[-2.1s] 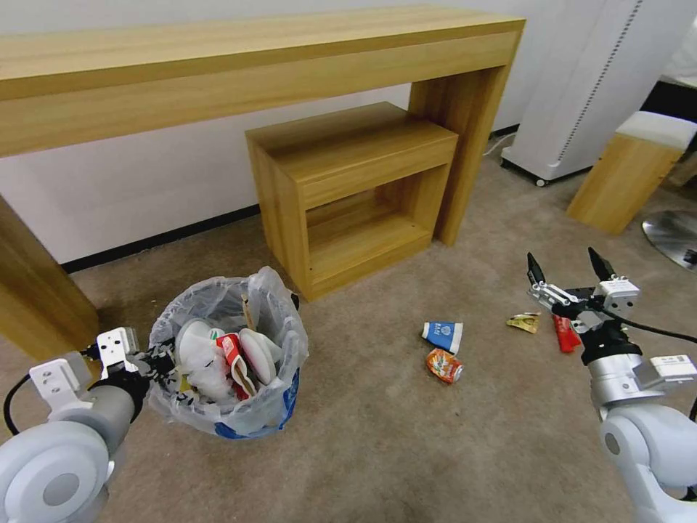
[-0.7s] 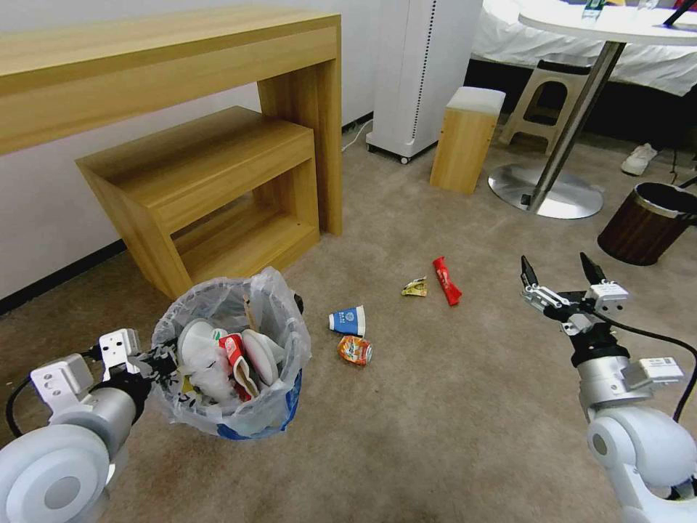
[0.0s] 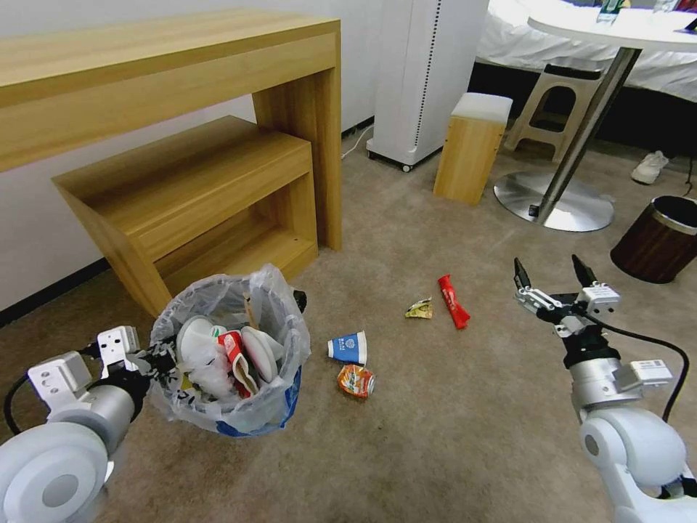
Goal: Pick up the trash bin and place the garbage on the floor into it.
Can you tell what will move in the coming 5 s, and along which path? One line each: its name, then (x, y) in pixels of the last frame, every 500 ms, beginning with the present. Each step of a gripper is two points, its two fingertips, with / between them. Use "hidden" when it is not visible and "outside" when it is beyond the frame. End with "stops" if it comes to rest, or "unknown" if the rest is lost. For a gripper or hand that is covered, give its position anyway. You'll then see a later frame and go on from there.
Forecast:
crushed orange can: (356, 381) (356, 381) (356, 381) (356, 381) (356, 381) (356, 381) (356, 381) (358, 381) (365, 379) (373, 373) (376, 371)
robot's right gripper: (574, 258)/(517, 262) (515, 266)/(470, 274) (451, 311)/(415, 333) (408, 341)/(385, 375) (396, 356)/(377, 390) (360, 363)/(344, 399) (357, 361)/(343, 396) (365, 382)/(352, 418) (373, 381)/(360, 416) (379, 380)/(368, 408) (389, 379)/(385, 387)

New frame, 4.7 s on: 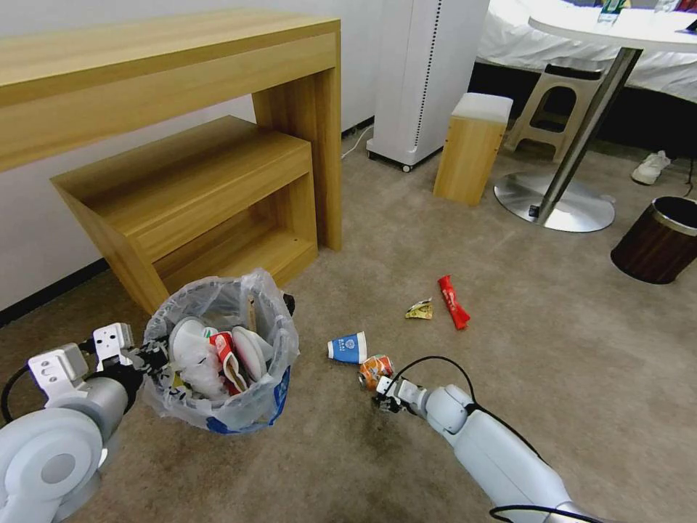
crushed orange can: (376, 372) (375, 370) (375, 369) (375, 368) (375, 368) (375, 368) (372, 367) (370, 367) (370, 359) (371, 341) (373, 320)
robot's right gripper: (383, 379)/(375, 400) (390, 379)/(389, 382) (393, 365)/(390, 371) (399, 356)/(385, 377) (402, 373)/(379, 393) (403, 359)/(381, 378) (392, 356)/(372, 374) (391, 359)/(375, 373) (386, 363)/(382, 366) (387, 355)/(386, 356) (390, 329)/(389, 331)

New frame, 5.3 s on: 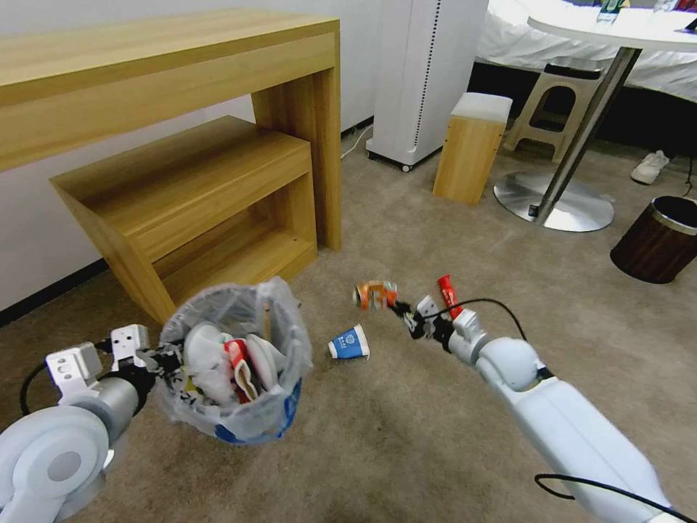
trash bin with plastic liner: (235, 362) (269, 385) (277, 387) (270, 379) (266, 379) (272, 381) (267, 372) (239, 355) (219, 343) stops
crushed orange can: (375, 295) (319, 244) (244, 263) (232, 294) (246, 303) (265, 321) (277, 334) (244, 323) (221, 315) stops
blue paper cup: (350, 344) (350, 344) (350, 344) (350, 344) (350, 344) (350, 344) (350, 344) (350, 344) (350, 344) (349, 348) (348, 369)
long red wrapper: (454, 302) (454, 302) (454, 302) (454, 302) (454, 302) (454, 302) (454, 302) (454, 302) (454, 302) (455, 305) (458, 322)
robot's left gripper: (190, 346)/(190, 345) (226, 360)/(227, 360) (232, 358)/(232, 358) (223, 347)/(224, 347) (216, 349)/(217, 349) (225, 348)/(226, 348) (226, 344)/(227, 344) (196, 343)/(196, 343) (159, 329)/(159, 329) (163, 333)/(163, 333) (167, 335)/(167, 335)
robot's right gripper: (390, 294)/(388, 296) (343, 248)/(341, 250) (253, 271)/(252, 275) (263, 304)/(262, 308) (277, 297)/(276, 300) (288, 284)/(279, 312) (307, 278)/(290, 329) (393, 235)/(358, 263) (483, 220)/(438, 232) (513, 234)/(465, 241) (500, 233)/(454, 240)

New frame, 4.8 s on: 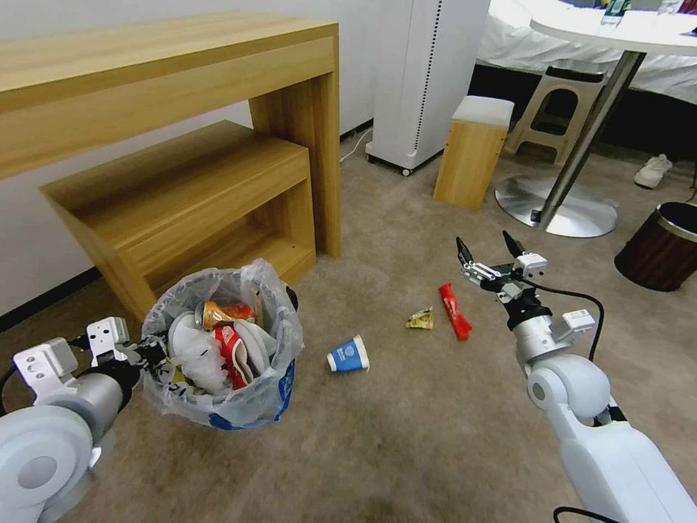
blue paper cup: (348, 356) (348, 395) (348, 392) (348, 392) (348, 392) (348, 392) (348, 392) (348, 392) (348, 392) (358, 382) (362, 339)
long red wrapper: (455, 312) (465, 342) stops
robot's right gripper: (504, 233)/(458, 240) (487, 239)/(442, 247) (438, 287)/(402, 307) (410, 340)/(382, 355) (378, 358)/(353, 372) (370, 370)/(345, 382) (378, 379)/(354, 391) (373, 383)/(351, 395) (364, 386)/(352, 393) (366, 387)/(366, 387) (369, 352)/(368, 352)

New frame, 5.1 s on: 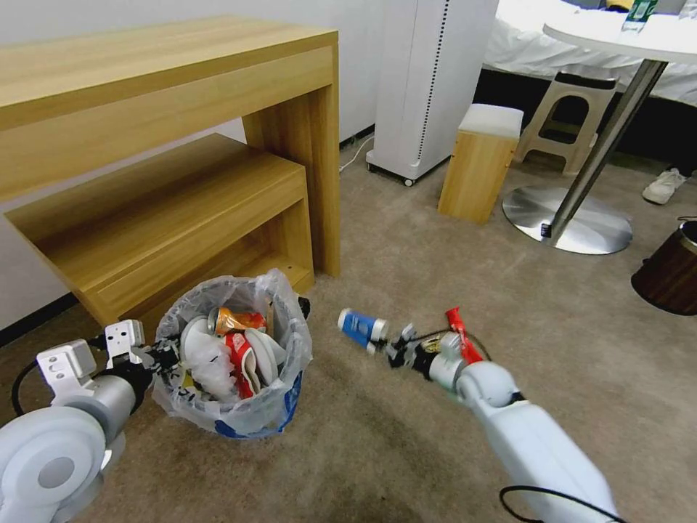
trash bin with plastic liner: (232, 355) (254, 381) (265, 385) (272, 387) (267, 382) (256, 373) (245, 364) stops
crushed orange can: (237, 324) (261, 345) (273, 349) (280, 351) hidden hidden hidden hidden hidden hidden hidden
blue paper cup: (363, 329) (351, 261) (306, 298) (277, 329) (267, 340) (253, 333) (239, 326) stops
long red wrapper: (464, 340) (464, 340) (464, 340) (464, 340) (464, 340) (464, 340) (464, 340) (464, 340) (451, 335) (426, 328) (411, 333)
robot's left gripper: (180, 338)/(180, 338) (206, 358)/(206, 357) (224, 361)/(225, 361) (223, 356)/(224, 356) (227, 356)/(228, 355) (216, 348)/(216, 348) (193, 342)/(193, 342) stops
robot's right gripper: (370, 337)/(370, 337) (356, 273)/(356, 273) (308, 299)/(308, 300) (292, 355)/(292, 356) (295, 340)/(291, 360) (331, 303)/(322, 352) (455, 220)/(415, 236) (542, 218)/(494, 228) (540, 221)/(492, 232) (534, 222)/(487, 233) (525, 225)/(479, 236)

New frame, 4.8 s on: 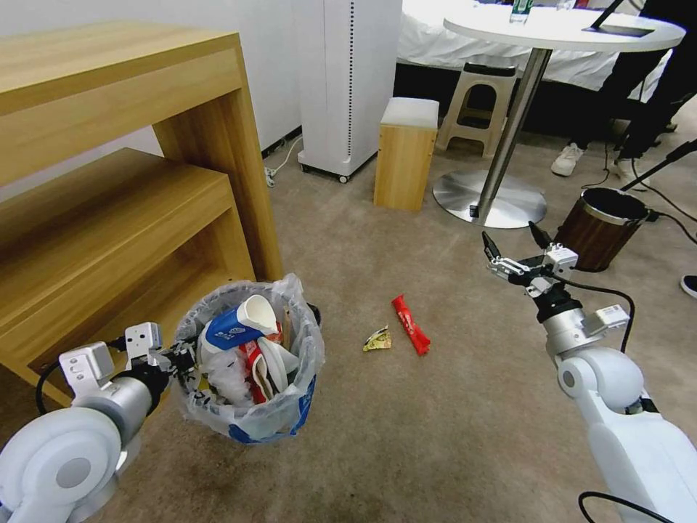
trash bin with plastic liner: (248, 360) (247, 358) (250, 359) (252, 361) (253, 361) (254, 363) (254, 364) (256, 363) (255, 363) (254, 364) (264, 373)
blue paper cup: (241, 324) (240, 324) (242, 324) (244, 326) (247, 326) (248, 327) (249, 327) (250, 328) (250, 328) (249, 328) (257, 336)
long red wrapper: (411, 325) (413, 346) (422, 394) (424, 399) (424, 399) (424, 399) (424, 399) (424, 396) (426, 384) (429, 371) (418, 326)
robot's left gripper: (196, 340)/(197, 340) (195, 339)/(196, 339) (197, 339)/(197, 339) (198, 341)/(199, 340) (200, 340)/(201, 340) (202, 340)/(203, 340) (203, 341)/(204, 341) (205, 341)/(205, 341) (205, 341)/(205, 341) (205, 340)/(205, 340) (212, 348)/(212, 348)
robot's right gripper: (530, 224)/(484, 235) (522, 226)/(477, 237) (521, 229)/(475, 241) (486, 289)/(446, 301) (453, 345)/(420, 358) (440, 374)/(409, 389) (443, 383)/(412, 397) (429, 390)/(403, 403) (422, 396)/(412, 401) (425, 387)/(425, 387) (420, 325)/(420, 325)

